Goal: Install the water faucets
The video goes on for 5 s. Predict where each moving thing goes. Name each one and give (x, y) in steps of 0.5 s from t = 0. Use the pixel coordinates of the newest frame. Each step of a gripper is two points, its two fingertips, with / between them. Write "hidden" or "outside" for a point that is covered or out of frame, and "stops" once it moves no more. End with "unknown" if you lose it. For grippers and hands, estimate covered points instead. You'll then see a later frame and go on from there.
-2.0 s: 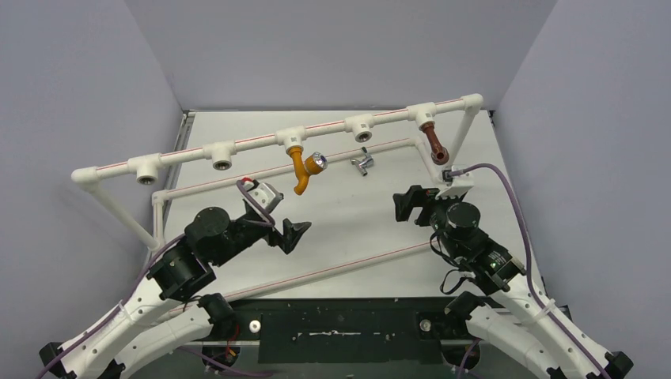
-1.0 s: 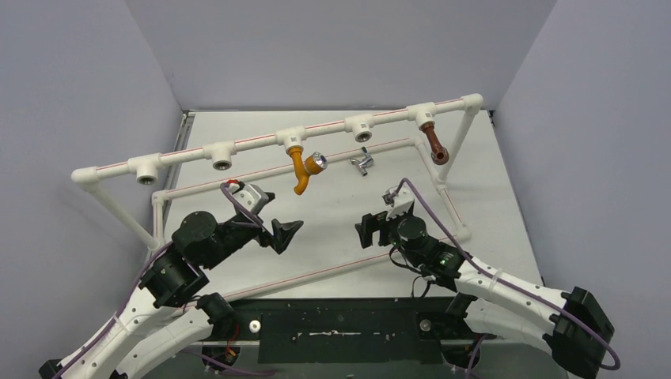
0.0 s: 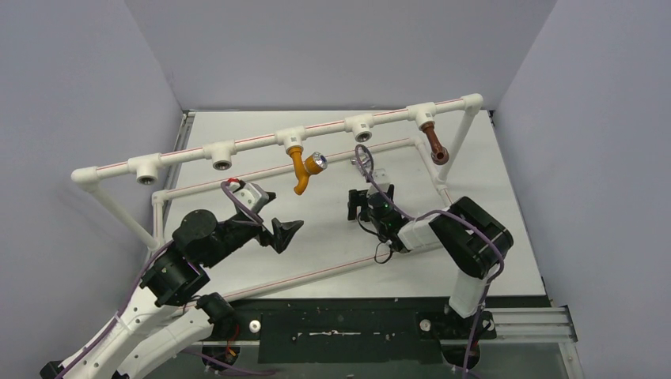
chrome faucet: (363, 161) (363, 161) (363, 161) hidden hidden (352, 215) (350, 215) (336, 239) (323, 258) (318, 267) (318, 273)
robot's left gripper: (276, 192)/(303, 219) (276, 192)/(303, 219) (276, 192)/(302, 219) (276, 192)/(302, 219) (276, 193)/(303, 219) (273, 192)/(300, 219) (275, 193)/(302, 219) (284, 197)/(308, 224) (299, 221)/(315, 248) (311, 243)/(320, 263) (317, 257)/(321, 266)
robot's right gripper: (350, 203)/(374, 199) (352, 178)/(374, 177) (352, 173)/(370, 171) (357, 171)/(367, 170) (356, 177)/(362, 176) (350, 216)/(356, 213) (351, 226)/(356, 222) (341, 250)/(344, 242) (327, 267)/(325, 258) (329, 273)/(325, 265) (327, 274)/(323, 266)

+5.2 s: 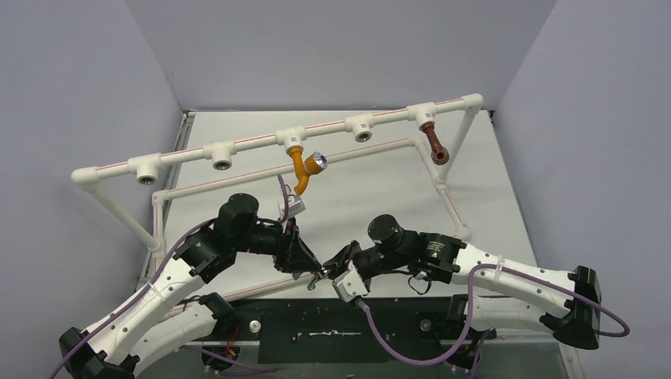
chrome faucet: (318, 275) (319, 275) (306, 252) (293, 239) (286, 237) (283, 238) (282, 238) (281, 238) (282, 237) (290, 236) (308, 235)
robot's left gripper: (318, 260)/(320, 265) (317, 260)/(319, 265) (302, 239)/(308, 241) (284, 231)/(290, 228) (277, 234)/(283, 228) (275, 235)/(279, 228) (274, 236)/(278, 229) (273, 235)/(277, 228) (274, 231)/(279, 225) (277, 228)/(288, 217) (277, 224)/(293, 214)
robot's right gripper: (327, 275)/(323, 268) (329, 275)/(321, 251) (336, 266)/(342, 227) (325, 272)/(333, 239) (305, 262)/(314, 233) (288, 257)/(296, 231) (284, 248)/(289, 235) (285, 242)/(287, 235) (285, 240)/(288, 233) (292, 242)/(295, 235) (309, 244)/(313, 237)

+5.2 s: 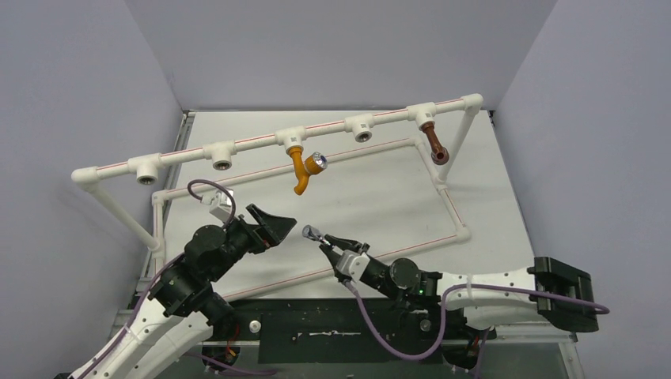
chrome faucet: (315, 235) (331, 226) (328, 223) (324, 222) (322, 221) (323, 221) (324, 222) (325, 226) stops
robot's left gripper: (276, 224)/(294, 218) (297, 226)/(313, 234) (312, 227)/(318, 245) (316, 226)/(315, 244) (317, 229)/(316, 238) (317, 230)/(317, 234) (318, 231)/(318, 235) (318, 237)/(318, 241) stops
robot's right gripper: (320, 242)/(325, 235) (339, 234)/(343, 226) (335, 233)/(336, 226) (326, 231)/(326, 224) (326, 232)/(326, 226) (327, 233)/(327, 226) (333, 242)/(334, 217) (328, 247)/(329, 225) (327, 247)/(328, 233) stops

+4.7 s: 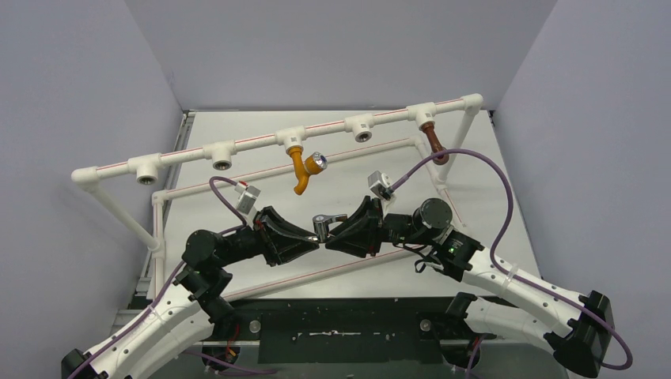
chrome faucet: (325, 228) (332, 224) (364, 196) (381, 173) (371, 169) (373, 166) (376, 162) (376, 153) (374, 149) stops
robot's left gripper: (318, 238)/(318, 242) (318, 231)/(318, 246) (294, 175)/(309, 200) (257, 97)/(293, 106) (202, 93)/(234, 88) (200, 110)/(230, 102) (199, 112)/(227, 101) (197, 114)/(223, 98) stops
robot's right gripper: (326, 243)/(326, 237) (330, 242)/(331, 235) (363, 208)/(367, 201) (379, 184)/(385, 178) (366, 181)/(373, 175) (374, 178)/(382, 174) (373, 171)/(382, 168) (370, 164)/(379, 160) (369, 159)/(377, 156) stops

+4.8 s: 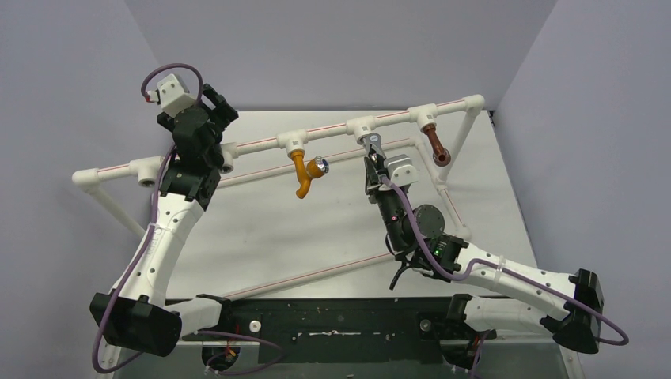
robot's right gripper: (367, 156)/(376, 154) (366, 155)/(375, 152) (366, 153)/(375, 151) (366, 151)/(374, 151) (366, 151)/(372, 153) (365, 149)/(368, 153) (364, 148)/(364, 154) (364, 145)/(363, 151) (365, 142)/(363, 159) (367, 151)/(369, 173) (375, 166)/(391, 177)

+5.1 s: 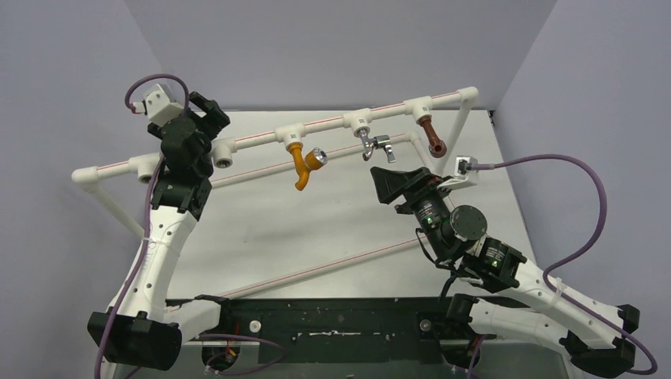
robot's right gripper: (373, 168)/(395, 173) (357, 176)/(389, 151) (356, 175)/(374, 144) (364, 154)/(373, 134) (373, 143)/(376, 136) (370, 144)/(378, 138) (364, 146)/(375, 143) (360, 147)/(371, 147) (362, 146)/(370, 151) (368, 133)/(369, 135) (373, 128)/(390, 135)

